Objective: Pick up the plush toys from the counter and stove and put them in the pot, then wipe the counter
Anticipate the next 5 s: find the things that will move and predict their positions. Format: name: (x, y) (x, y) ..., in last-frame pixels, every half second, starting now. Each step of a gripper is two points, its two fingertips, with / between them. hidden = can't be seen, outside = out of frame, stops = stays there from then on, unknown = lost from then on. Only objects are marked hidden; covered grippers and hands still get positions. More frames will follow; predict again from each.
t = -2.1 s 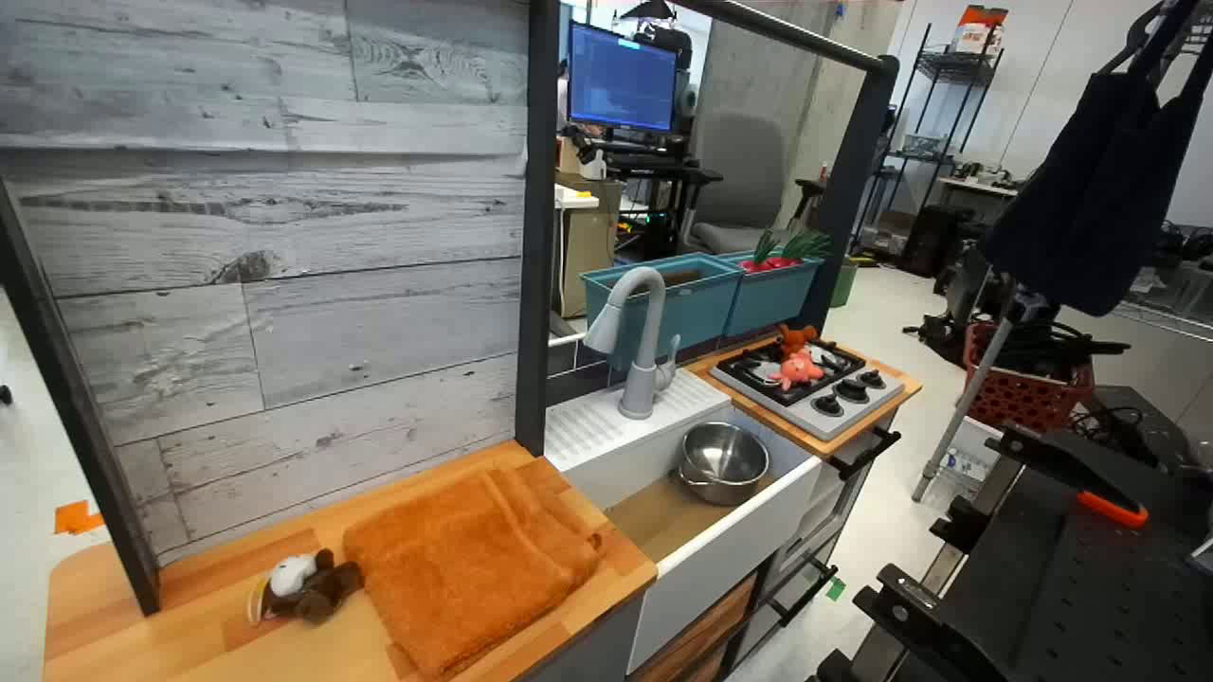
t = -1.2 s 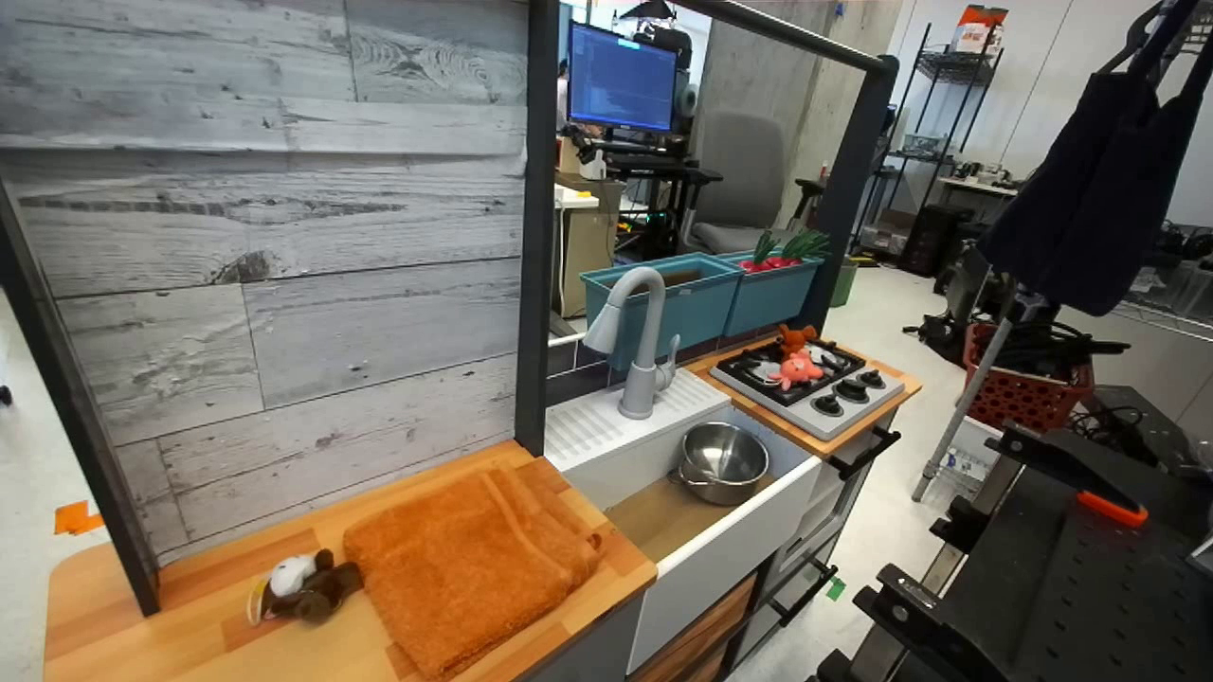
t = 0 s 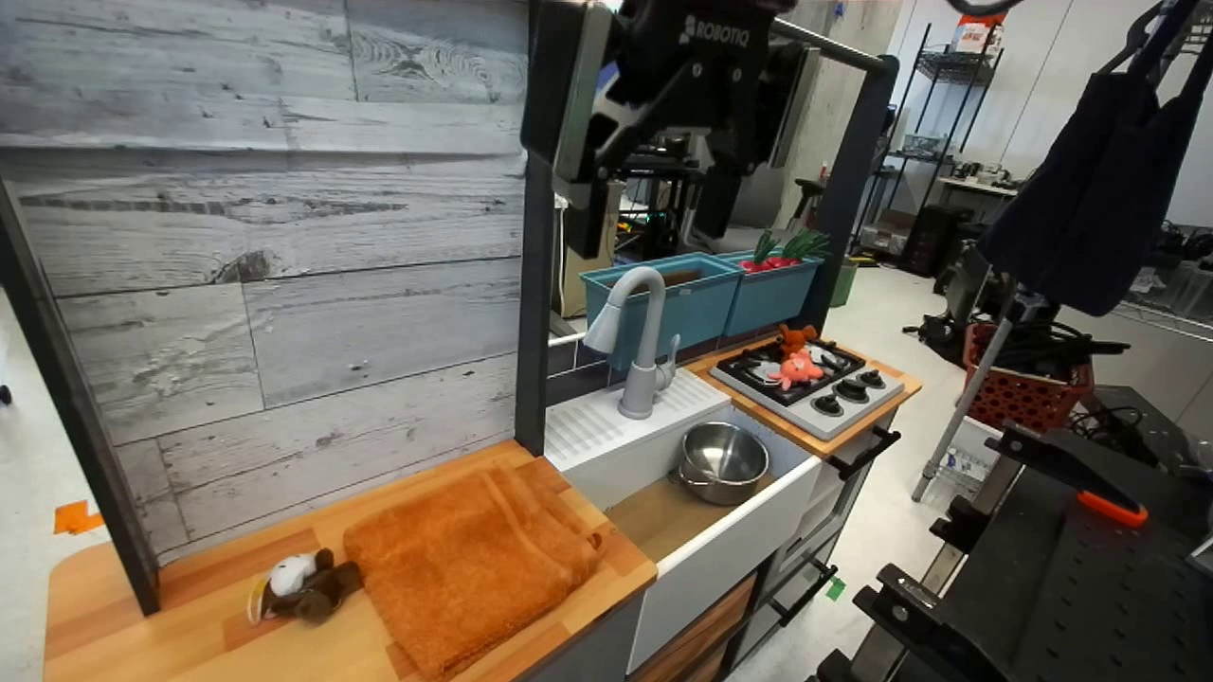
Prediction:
brown and white plush eagle: (307, 587) (307, 587) (307, 587) (307, 587) (307, 587) (307, 587) (307, 587) (298, 585) (277, 580) (287, 561) (287, 492)
orange towel: (472, 565) (472, 565) (472, 565) (472, 565) (472, 565) (472, 565) (472, 565) (457, 571) (426, 585) (431, 580) (411, 566)
gripper: (703, 232)/(588, 249) (677, 290)/(581, 297) (657, 301)/(555, 310) (500, 406)/(372, 450) (424, 504)/(304, 558) (409, 499)/(287, 552) (390, 534)/(271, 587) (349, 577)/(288, 605) (302, 588)/(286, 596) (314, 568)/(299, 576) (306, 512)/(288, 517)

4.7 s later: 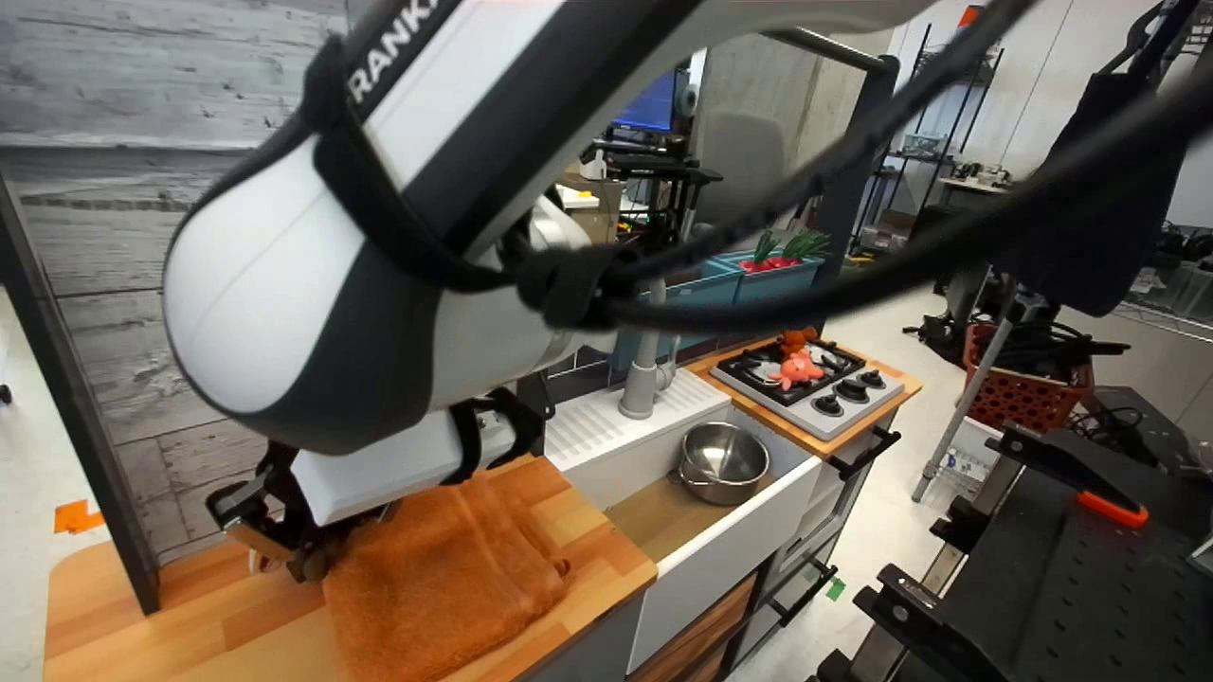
brown and white plush eagle: (298, 551) (290, 472) (400, 529) (379, 526) (359, 523) (350, 517) (509, 453) (663, 397) (738, 440) (742, 454) (720, 457)
orange towel: (442, 574) (406, 563) (531, 572) (535, 574) stops
gripper: (325, 559)/(310, 566) (311, 481)/(293, 484) (423, 539)/(409, 543) (442, 572)/(404, 588) (422, 564)/(383, 580) (370, 509)/(358, 512) (527, 373)/(518, 374) (681, 407)/(674, 407) (762, 461)/(755, 461) (756, 439)/(743, 437) (754, 433)/(721, 429)

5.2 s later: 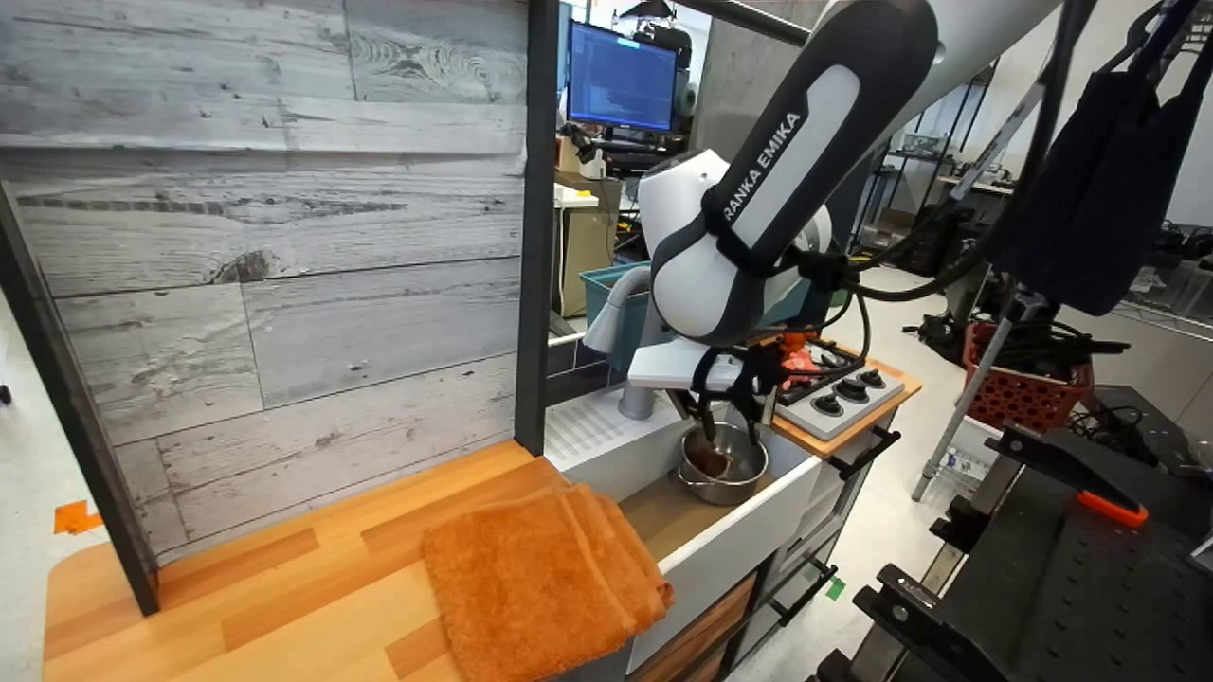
orange towel: (542, 578) (542, 578) (542, 578) (542, 578) (542, 578) (540, 588) (536, 604) (545, 599) (420, 627) (371, 630) (373, 616)
gripper: (757, 439)/(719, 437) (763, 435)/(683, 450) (723, 392)/(636, 416) (641, 453)/(557, 474) (615, 500)/(527, 528) (584, 522)/(498, 549) (572, 551)/(482, 590) (594, 568)/(507, 593) (458, 625)/(344, 666) (369, 631)/(237, 679) (488, 518)/(400, 532)

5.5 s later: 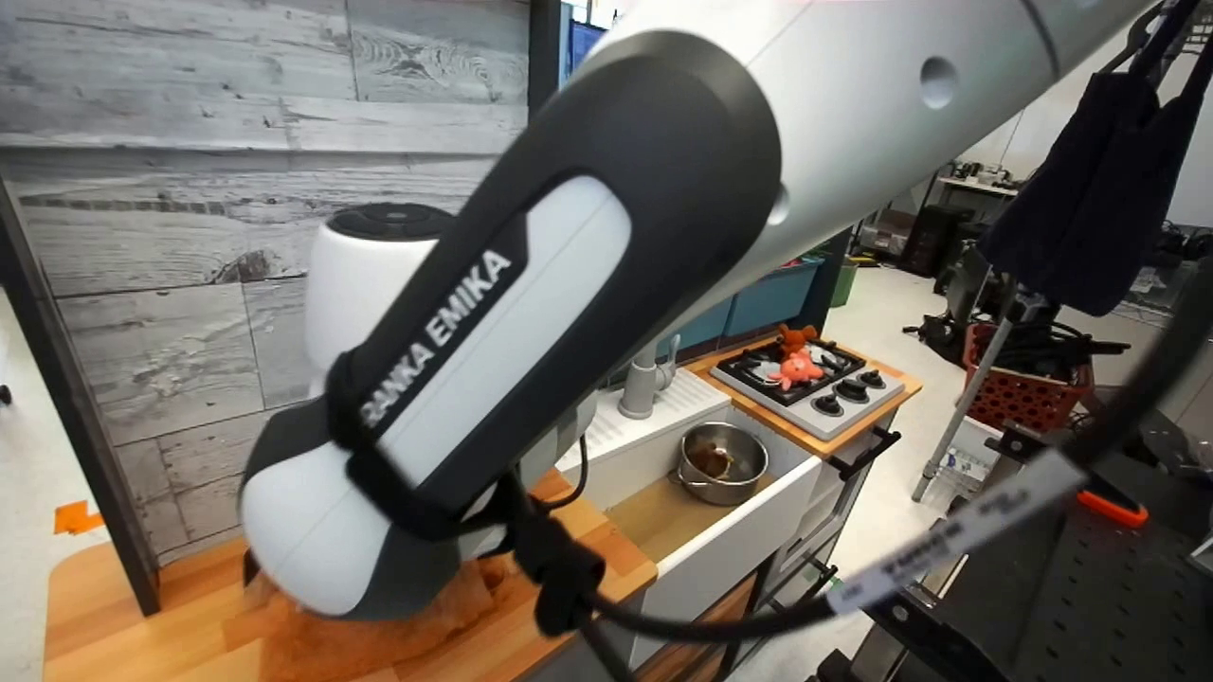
orange towel: (375, 601) hidden hidden (513, 582) (493, 602) hidden hidden (514, 578) (447, 627) hidden hidden
gripper: (434, 550)/(333, 581) outside (414, 615)/(295, 668) (567, 523)/(485, 551) (504, 581)/(406, 630) outside (472, 580)/(370, 626) (549, 523)/(466, 552) (413, 600)/(297, 652) outside (467, 582)/(363, 622)

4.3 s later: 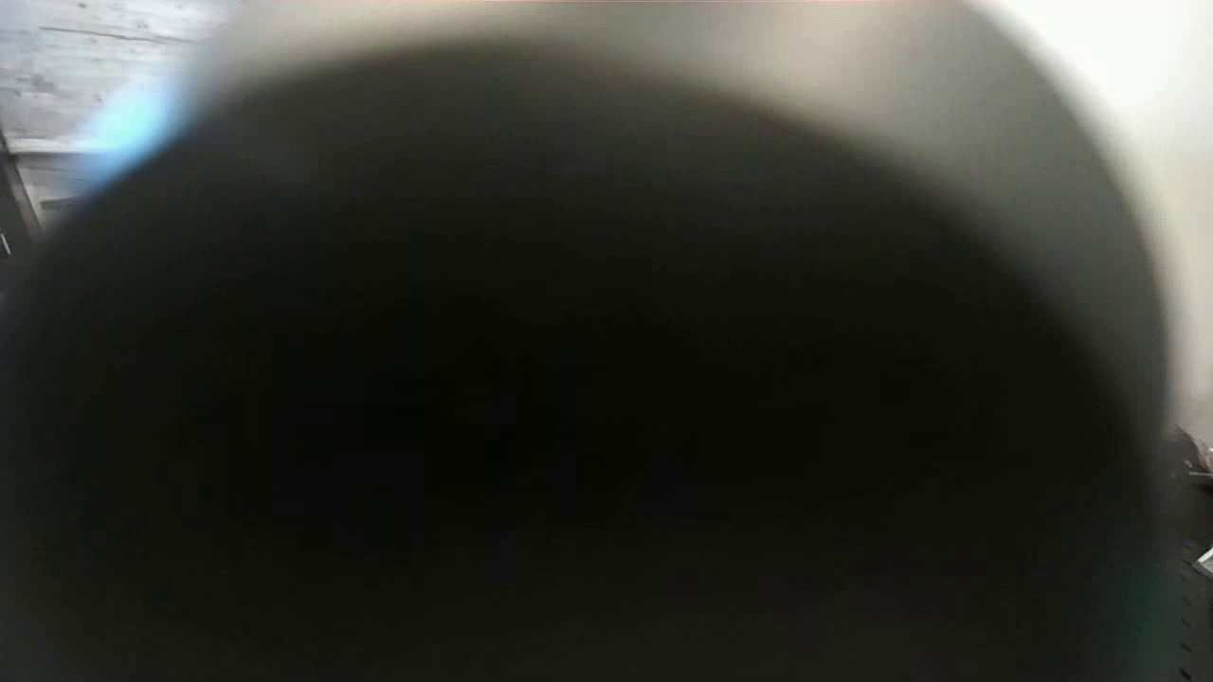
orange towel: hidden hidden (506, 566) hidden hidden (404, 587) (460, 566) (369, 601) stops
gripper: (305, 680)/outside (405, 626)/outside (539, 528)/(453, 552) (473, 557)/(375, 585) (359, 616)/(232, 656) (454, 549)/(356, 572) (510, 523)/(423, 545) (409, 609)/(291, 659) (399, 608)/(279, 659) (411, 545)/(291, 584) (449, 442)/(316, 471)

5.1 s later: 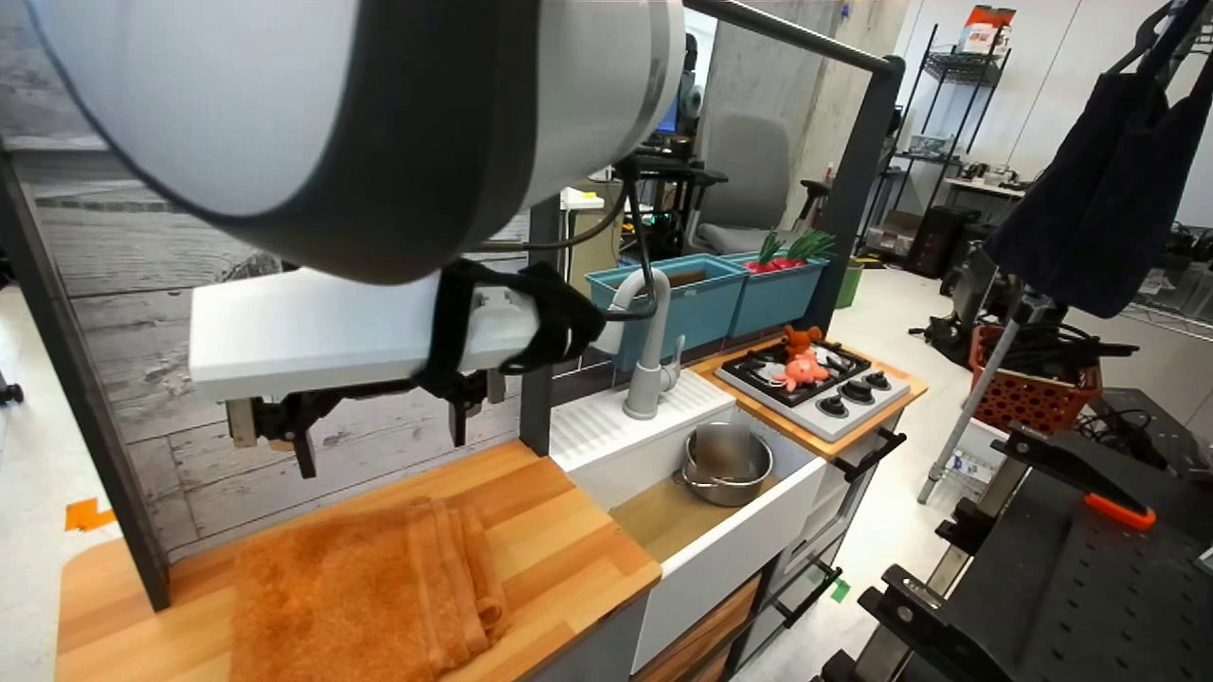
gripper: (450, 435)/(316, 463) (487, 461)/(366, 497) (626, 300)/(546, 318) (649, 283)/(574, 296) (713, 271)/(638, 297) (875, 244)/(809, 265) (881, 259)/(821, 278) (878, 259)/(816, 272) (862, 315)/(803, 326) (802, 340)/(748, 336) (815, 358)/(761, 356)

